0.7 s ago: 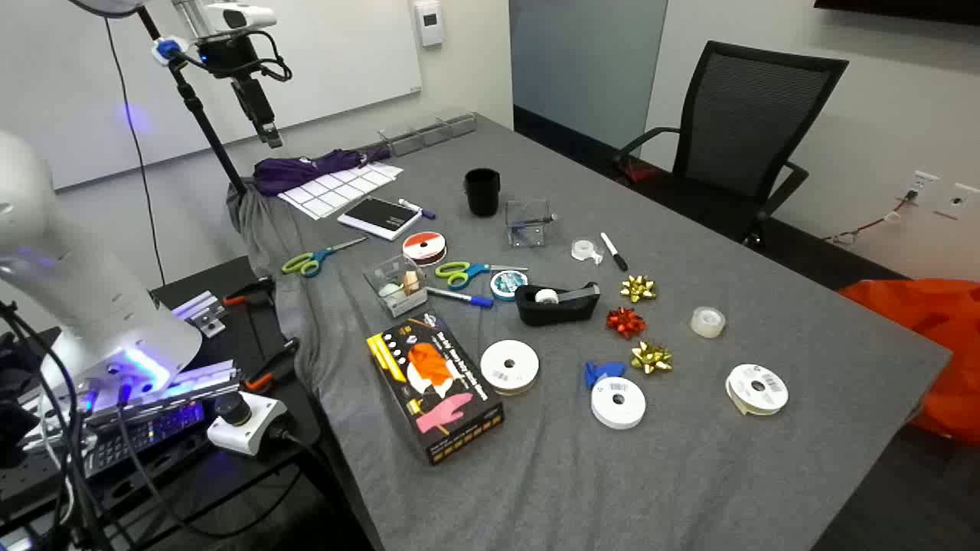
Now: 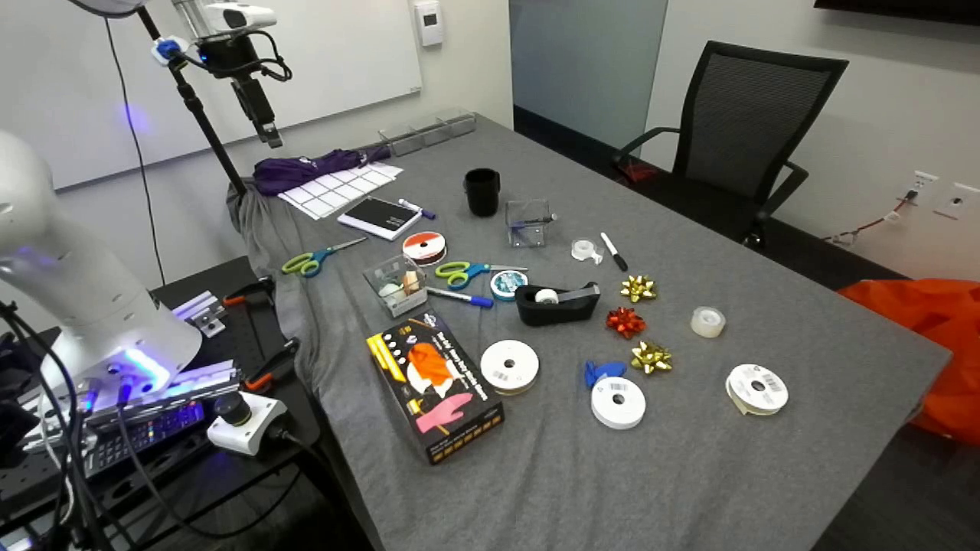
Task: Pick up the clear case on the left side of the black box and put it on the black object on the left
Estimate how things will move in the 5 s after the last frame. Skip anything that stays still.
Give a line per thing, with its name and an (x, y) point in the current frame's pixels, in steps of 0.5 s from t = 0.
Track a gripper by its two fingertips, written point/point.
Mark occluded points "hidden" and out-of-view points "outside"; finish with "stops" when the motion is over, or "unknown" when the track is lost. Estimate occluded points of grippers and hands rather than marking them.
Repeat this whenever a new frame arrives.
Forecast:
clear plastic case with small items: (397, 286) (397, 286) (397, 286) (397, 286) (397, 286) (397, 286) (397, 286) (397, 286) (397, 286) (395, 274) (394, 262)
gripper: (279, 143)/(269, 139) (316, 155)/(304, 144) (342, 193)/(327, 177) (361, 205)/(341, 190) (366, 204)/(345, 189) (380, 230)/(361, 214) (387, 254)/(368, 239) (397, 266)/(378, 251) (394, 280)/(379, 266) (390, 279)/(385, 274) (390, 260)/(390, 259)

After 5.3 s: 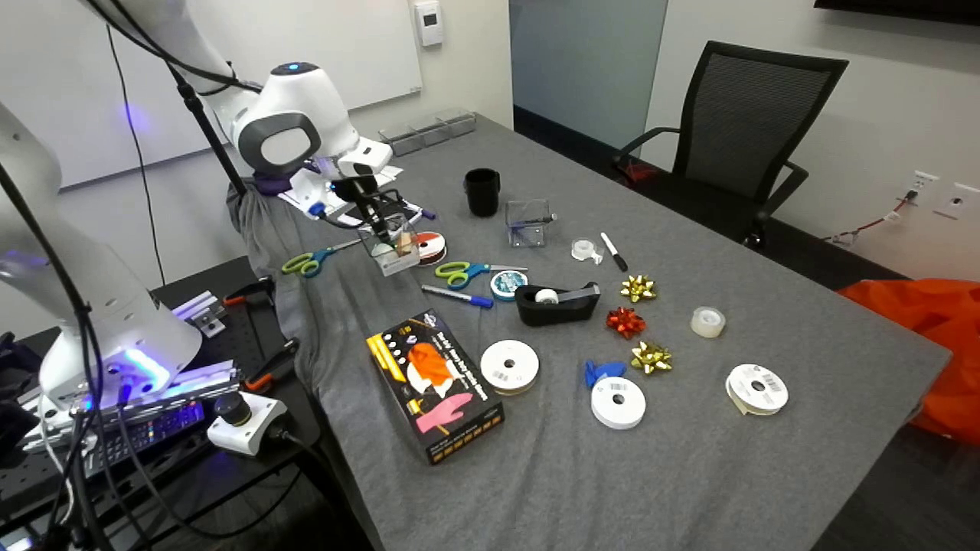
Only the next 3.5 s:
clear plastic case with small items: (390, 246) (378, 223) (372, 215) (361, 208) (362, 204) (370, 205) stops
gripper: (386, 238)/(385, 237) (380, 219)/(379, 218) (376, 213)/(376, 212) (367, 202)/(367, 201) (370, 201)/(371, 200) (386, 201)/(387, 200) (388, 198)/(389, 198) (388, 199)/(397, 193)

